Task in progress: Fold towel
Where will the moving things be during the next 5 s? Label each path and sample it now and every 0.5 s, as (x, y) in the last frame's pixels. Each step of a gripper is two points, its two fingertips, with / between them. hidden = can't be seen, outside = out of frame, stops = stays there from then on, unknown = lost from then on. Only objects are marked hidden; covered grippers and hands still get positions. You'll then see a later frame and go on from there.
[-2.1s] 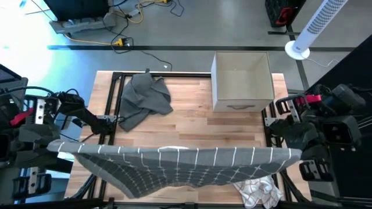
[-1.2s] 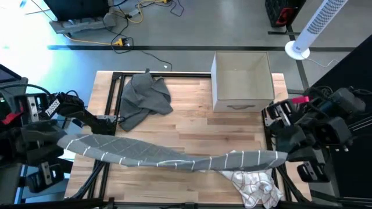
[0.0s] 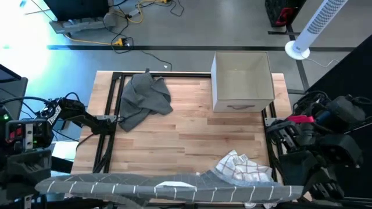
gray checked towel: (171, 188) (176, 161) (173, 143) (170, 137) (169, 136) (169, 138) (168, 138) (167, 133) (166, 127) (167, 126) (167, 121)
left gripper: (46, 182)/(45, 186) (114, 114)/(115, 117) (136, 88)/(137, 91) (141, 94)/(141, 97) (146, 101)/(146, 104) (154, 105)/(154, 107) (151, 99)/(151, 101) (138, 83)/(138, 85) (127, 75)/(127, 78) (128, 82)/(128, 85) (113, 78)/(113, 82)
right gripper: (295, 189)/(296, 193) (231, 108)/(230, 111) (216, 93)/(216, 96) (205, 95)/(204, 97) (195, 95)/(196, 97) (191, 89)/(191, 92) (189, 91)/(190, 94) (189, 87)/(190, 90) (194, 73)/(195, 76) (202, 78)/(203, 81) (219, 84)/(220, 87)

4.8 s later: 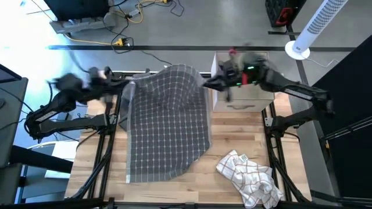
gray checked towel: (167, 123) (166, 117) (165, 132) (164, 147) (163, 158) (162, 169) (163, 160) (158, 156) (157, 160) (148, 180) (155, 182)
left gripper: (130, 80)/(130, 83) (88, 76)/(87, 80) (86, 88)/(85, 91) (84, 100)/(82, 103) (64, 113)/(62, 116) (46, 126)/(43, 128) (39, 114)/(37, 117) (32, 116)/(30, 118) (28, 122)/(26, 125) (22, 158)/(19, 160) (49, 159)/(46, 162)
right gripper: (202, 84)/(203, 86) (245, 85)/(245, 88) (241, 113)/(242, 116) (236, 142)/(238, 144) (247, 158)/(249, 160) (257, 178)/(259, 181) (270, 162)/(271, 165) (273, 163)/(274, 167) (271, 172)/(272, 175) (268, 204)/(270, 207) (246, 165)/(247, 169)

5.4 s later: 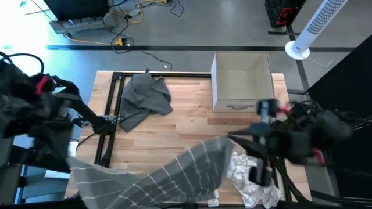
gray checked towel: (160, 183) (167, 165) (174, 148) (176, 143) (175, 141) (176, 144) (175, 154) (175, 157) (176, 159) stops
left gripper: (71, 160)/(69, 163) (100, 127)/(98, 130) (128, 93)/(127, 96) (136, 84)/(136, 87) (137, 79)/(137, 82) (139, 88)/(139, 91) (131, 112)/(130, 115) (134, 119)/(133, 121) (142, 120)/(141, 122) (135, 147)/(133, 149) (135, 154)/(134, 157)
right gripper: (228, 134)/(228, 138) (224, 116)/(224, 120) (220, 99)/(220, 102) (210, 88)/(211, 90) (208, 81)/(208, 83) (210, 98)/(210, 100) (208, 130)/(209, 132) (209, 145)/(210, 147) (211, 156)/(213, 158) (216, 167)/(217, 168) (213, 176)/(215, 179)

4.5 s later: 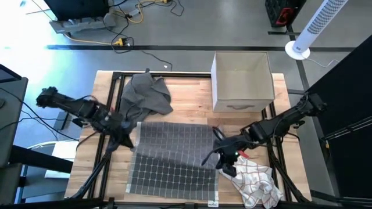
gray checked towel: (175, 161) (176, 162) (176, 163) (176, 165) (177, 166) (176, 166) (175, 166) (169, 162) (163, 159) (160, 158) (159, 158)
left gripper: (135, 147)/(133, 149) (135, 154)/(134, 157) (132, 169)/(130, 171) (132, 178)/(130, 179) (132, 184)/(130, 186) (137, 176)/(132, 181) (141, 164)/(134, 172) (139, 155)/(133, 163) (138, 146)/(132, 153) (144, 142)/(138, 149) (147, 139)/(142, 146)
right gripper: (216, 167)/(217, 168) (213, 176)/(215, 179) (215, 186)/(216, 188) (216, 191)/(218, 193) (216, 194)/(218, 196) (213, 180)/(217, 187) (209, 163)/(216, 175) (208, 151)/(212, 160) (206, 139)/(208, 145) (220, 155)/(225, 163) (225, 148)/(228, 152)

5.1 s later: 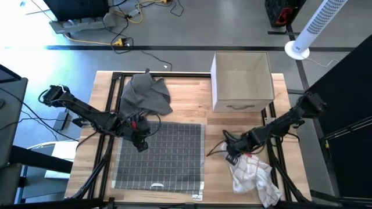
gray checked towel: (159, 158) (159, 158) (159, 158) (163, 160) (174, 163) (178, 164) stops
white plaid towel: (252, 172) (250, 160) (249, 153) stops
left gripper: (148, 139)/(142, 146) (149, 140)/(143, 147) (149, 142)/(143, 149) (147, 145)/(140, 151) (147, 143)/(140, 149) (149, 135)/(142, 142) (147, 131)/(141, 137) (146, 130)/(140, 134) (146, 128)/(141, 132) (147, 126)/(142, 130) (147, 123)/(143, 128)
right gripper: (225, 145)/(227, 147) (212, 145)/(216, 152) (202, 150)/(206, 158) (202, 162)/(204, 166) (212, 155)/(216, 163) (218, 135)/(222, 146) (217, 125)/(220, 135) (213, 123)/(216, 133) (212, 123)/(215, 133) (210, 123)/(214, 132) (209, 124)/(213, 131)

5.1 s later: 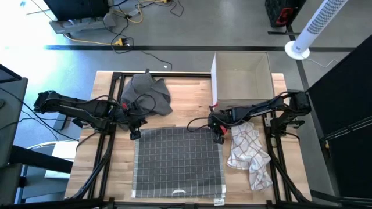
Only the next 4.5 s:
gray checked towel: (178, 163) (178, 163) (178, 163) (178, 163) (178, 163) (178, 163) (178, 163) (178, 163) (178, 162) (180, 153)
left gripper: (147, 122)/(144, 127) (151, 128)/(145, 129) (152, 132)/(143, 132) (153, 136)/(144, 135) (152, 139)/(144, 137) (152, 137)/(143, 136) (153, 133)/(144, 133) (154, 133)/(145, 133) (154, 134)/(145, 133) (157, 128)/(147, 127)
right gripper: (209, 125)/(212, 131) (209, 127)/(211, 129) (209, 127)/(211, 129) (209, 127)/(211, 129) (209, 127)/(211, 129) (209, 127)/(211, 129) (209, 127)/(211, 129) (209, 127)/(211, 129) (209, 126)/(211, 129) (216, 120)/(218, 123)

